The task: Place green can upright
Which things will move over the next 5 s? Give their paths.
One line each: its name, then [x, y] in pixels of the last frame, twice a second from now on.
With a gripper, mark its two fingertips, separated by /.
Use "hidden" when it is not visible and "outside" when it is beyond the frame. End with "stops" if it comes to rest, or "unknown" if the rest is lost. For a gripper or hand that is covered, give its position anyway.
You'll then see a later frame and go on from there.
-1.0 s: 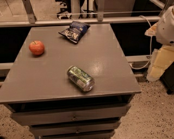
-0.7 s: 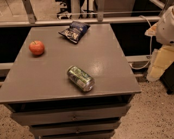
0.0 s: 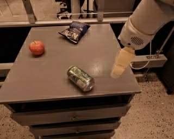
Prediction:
green can: [80, 78] [80, 78] [80, 78] [80, 78] [80, 78] [80, 77] [82, 67] [84, 55] [83, 46] [86, 47] [89, 51]
robot gripper: [115, 76]/[120, 38] [88, 79]/[99, 42] [73, 82]/[89, 46] [65, 86]/[85, 54] [63, 89]/[85, 60] [68, 84]/[82, 68] [70, 71]/[82, 58] [71, 58]/[81, 45] [71, 46]/[79, 35] [75, 46]/[81, 34] [81, 52]/[85, 38]

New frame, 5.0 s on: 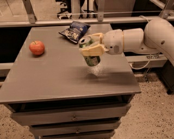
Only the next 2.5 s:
green can: [89, 51] [91, 57] [92, 61] [92, 61] [94, 61] [95, 61]
robot gripper: [81, 52]/[85, 38] [84, 59]/[87, 45] [86, 62]/[88, 48] [86, 62]/[88, 48] [88, 66]/[89, 48] [88, 70]/[89, 48]

